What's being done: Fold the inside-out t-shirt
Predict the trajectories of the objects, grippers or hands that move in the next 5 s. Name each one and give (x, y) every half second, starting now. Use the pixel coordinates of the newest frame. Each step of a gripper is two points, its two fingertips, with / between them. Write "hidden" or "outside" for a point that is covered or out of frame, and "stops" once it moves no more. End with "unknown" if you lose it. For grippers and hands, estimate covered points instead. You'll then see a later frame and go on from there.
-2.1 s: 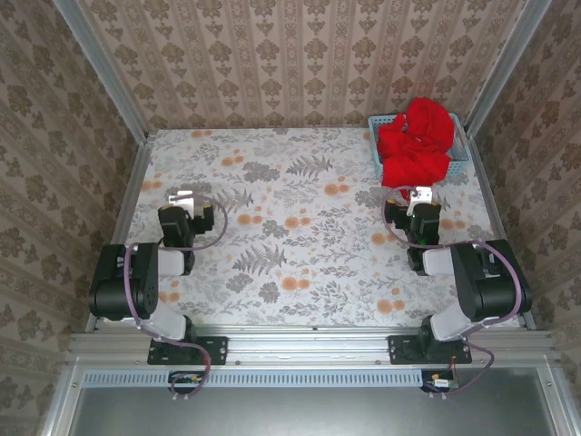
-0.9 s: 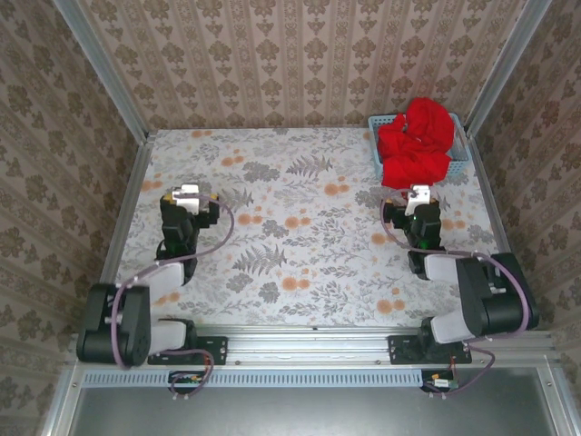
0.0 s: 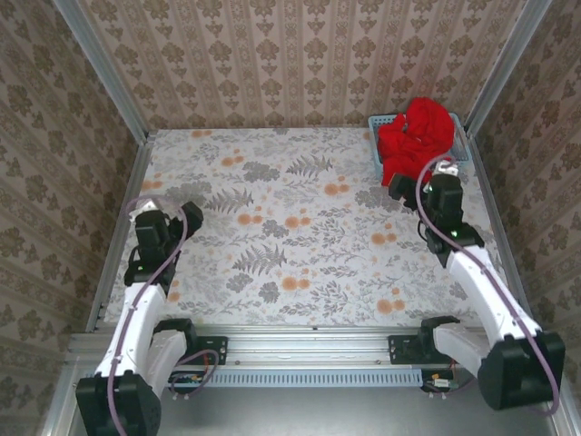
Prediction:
red t-shirt: (416, 148) (416, 148) (416, 148) (416, 148) (418, 148) (414, 139) (369, 150) (306, 239) (305, 244) (302, 241) (300, 239)
robot's left gripper: (166, 227)/(191, 208) (209, 218)/(239, 214) (208, 217)/(239, 214) (209, 218)/(239, 215) (209, 218)/(239, 215) (221, 213)/(251, 213) (227, 214)/(258, 216) (220, 215)/(251, 216) (251, 226)/(279, 230) (275, 221)/(298, 224) (275, 213)/(276, 213)
robot's right gripper: (400, 178)/(432, 188) (396, 145)/(428, 153) (395, 151)/(425, 154) (404, 152)/(419, 154) (419, 134)/(420, 134) (430, 93)/(433, 93) (386, 85)/(388, 85) (310, 198)/(330, 189) (328, 236)/(351, 233) (318, 254)/(333, 251) (336, 239)/(338, 239)

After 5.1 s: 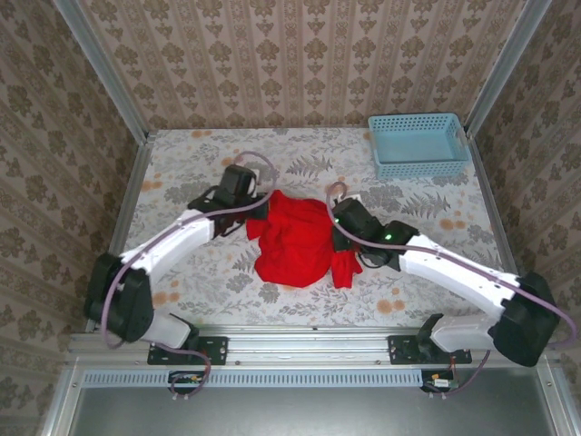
red t-shirt: (300, 238) (299, 240) (298, 242) (298, 244) (298, 247) (286, 232) (257, 191) (255, 188) (285, 233) stops
robot's left gripper: (265, 203)/(265, 203) (206, 166)/(207, 166) (243, 189)/(243, 189) (224, 243)/(224, 243) (223, 267)/(224, 267) (219, 263)/(220, 263) (156, 151)/(157, 151) (268, 165)/(268, 165) (235, 213)/(258, 210) (237, 211)/(253, 209) (241, 206)/(241, 206)
robot's right gripper: (341, 228)/(342, 228) (366, 206)/(368, 206) (358, 231)/(377, 231) (310, 199)/(330, 197) (256, 204)/(279, 197) (258, 204)/(259, 204) (256, 133)/(257, 133) (346, 164)/(347, 164) (387, 234)/(388, 234) (385, 232)/(385, 232) (384, 230)/(385, 230)

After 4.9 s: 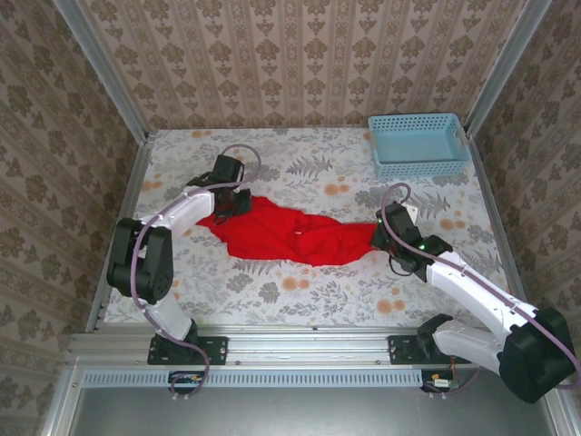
red t-shirt: (285, 233) (287, 213) (299, 223) (296, 246) (300, 236) (297, 219) (297, 213) stops
robot's left gripper: (242, 208)/(243, 208) (207, 172)/(207, 172) (153, 173)/(153, 173) (188, 134)/(188, 134) (212, 161)/(212, 161) (206, 135)/(219, 131) (209, 182)/(230, 175) (229, 249)/(250, 244) (223, 257)/(244, 251) (281, 251)/(301, 266) (290, 264)/(304, 283)
robot's right gripper: (384, 231)/(385, 232) (393, 199)/(394, 199) (435, 172)/(436, 172) (414, 135)/(414, 135) (377, 158)/(377, 158) (365, 121)/(380, 125) (348, 167)/(372, 170) (349, 256)/(370, 259) (363, 250)/(382, 258) (376, 239)/(398, 247) (384, 246)/(407, 255)

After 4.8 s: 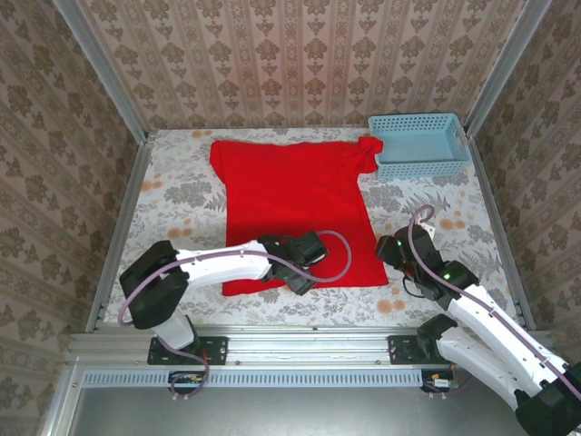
robot's left gripper: (290, 262)/(305, 281) (287, 266)/(300, 285) (284, 261)/(295, 276) (286, 258)/(297, 271) (291, 265)/(300, 276) (292, 267)/(296, 271) (296, 267)/(296, 267) (290, 236)/(291, 236) (290, 226)/(290, 227) (289, 217)/(289, 217) (286, 205)/(286, 205)
robot's right gripper: (384, 243)/(406, 252) (384, 247)/(407, 256) (384, 248)/(407, 257) (383, 248)/(406, 257) (382, 249)/(405, 259) (382, 250)/(405, 259) (381, 249)/(404, 258) (345, 256)/(367, 257) (286, 276)/(304, 266) (274, 265)/(292, 255) (281, 248)/(299, 238)

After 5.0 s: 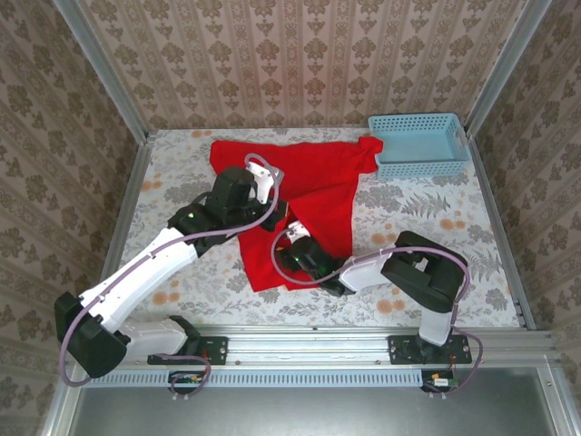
robot's left gripper: (286, 205)/(286, 205) (287, 201)/(287, 201) (300, 195)/(301, 195) (296, 190)/(296, 190) (312, 189)/(313, 189) (320, 182)/(321, 182) (277, 182)/(289, 188) (300, 202)/(322, 217) (303, 199)/(312, 203) (314, 199)/(315, 200) (308, 189)/(308, 189)
robot's right gripper: (281, 247)/(299, 238) (286, 226)/(307, 219) (293, 208)/(316, 206) (296, 208)/(320, 209) (285, 189)/(314, 192) (288, 188)/(316, 189) (287, 191)/(315, 192) (285, 192)/(313, 192) (284, 193)/(312, 194) (288, 193)/(316, 194) (291, 191)/(309, 190)

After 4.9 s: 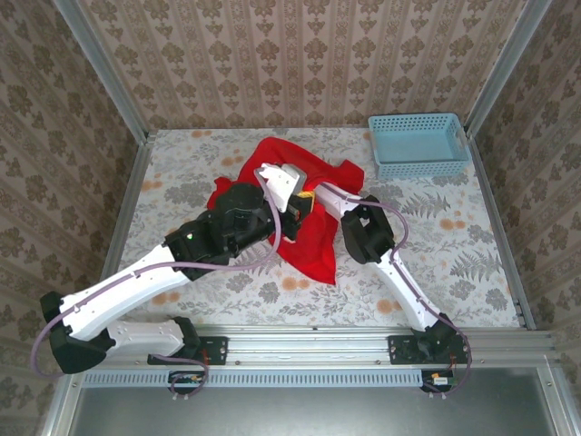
red t-shirt: (291, 201) (292, 208) (286, 217) (281, 226) (276, 233) (277, 232) (277, 226) (279, 227) stops
robot's left gripper: (312, 194)/(312, 194) (256, 156)/(256, 156) (215, 166)/(215, 166) (204, 194)/(204, 194) (212, 208)/(213, 208) (238, 195)/(239, 195) (210, 213)/(211, 213) (197, 216)/(201, 214) (257, 209)/(281, 212) (266, 217)/(274, 218) (244, 185)/(244, 185)
robot's right gripper: (288, 191)/(312, 190) (303, 208)/(304, 208) (285, 226)/(285, 226) (279, 234)/(280, 234) (276, 226)/(276, 226) (271, 227)/(272, 227) (314, 199)/(315, 198) (336, 217)/(337, 216) (320, 228)/(321, 227) (320, 228)/(321, 227) (338, 203)/(339, 203)

